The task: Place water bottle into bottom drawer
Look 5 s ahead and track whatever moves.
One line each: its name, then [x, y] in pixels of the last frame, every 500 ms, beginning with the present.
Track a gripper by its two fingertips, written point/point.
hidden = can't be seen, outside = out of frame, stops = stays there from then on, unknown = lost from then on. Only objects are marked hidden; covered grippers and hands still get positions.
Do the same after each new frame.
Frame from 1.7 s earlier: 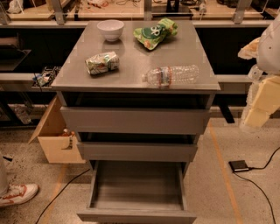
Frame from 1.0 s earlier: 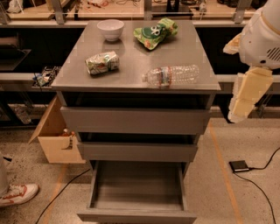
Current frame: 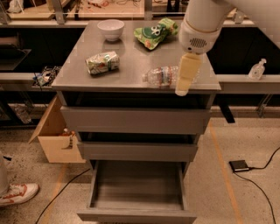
clear plastic water bottle: [172, 76] [172, 76] [172, 76] [172, 76] [172, 76] [172, 76] [173, 78] [174, 80] [175, 79] [176, 83] [177, 101]
robot gripper with yellow fingers: [181, 93]/[180, 42] [173, 93]/[175, 44] [170, 95]/[173, 48] [170, 98]/[173, 52] [170, 101]/[172, 57] [168, 101]/[171, 59] [168, 97]/[170, 67] [169, 92]/[171, 72] [170, 90]/[172, 70] [171, 95]/[172, 74] [171, 112]/[172, 91]

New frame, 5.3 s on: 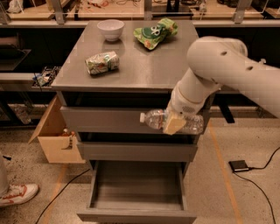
clear plastic water bottle: [173, 121] [168, 142] [166, 150] [163, 160] [157, 169] [156, 169] [154, 169] [154, 172] [154, 175] [155, 182] [155, 190]
robot gripper with yellow fingers: [167, 133]/[169, 111] [162, 152]/[166, 132] [160, 159]/[164, 140] [156, 168]/[161, 151] [150, 176]/[156, 160] [150, 176]/[155, 160] [148, 175]/[153, 160] [149, 178]/[153, 163] [149, 181]/[153, 167] [150, 188]/[154, 174] [150, 196]/[154, 182]

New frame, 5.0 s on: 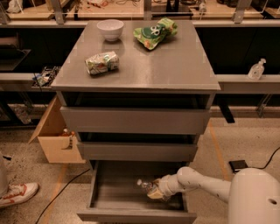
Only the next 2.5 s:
clear plastic water bottle: [155, 190] [153, 194] [152, 195] stops
robot gripper with yellow fingers: [150, 196]/[154, 182] [148, 200]/[153, 187] [147, 201]/[152, 188] [146, 202]/[151, 188] [145, 203]/[150, 186] [144, 205]/[149, 185]

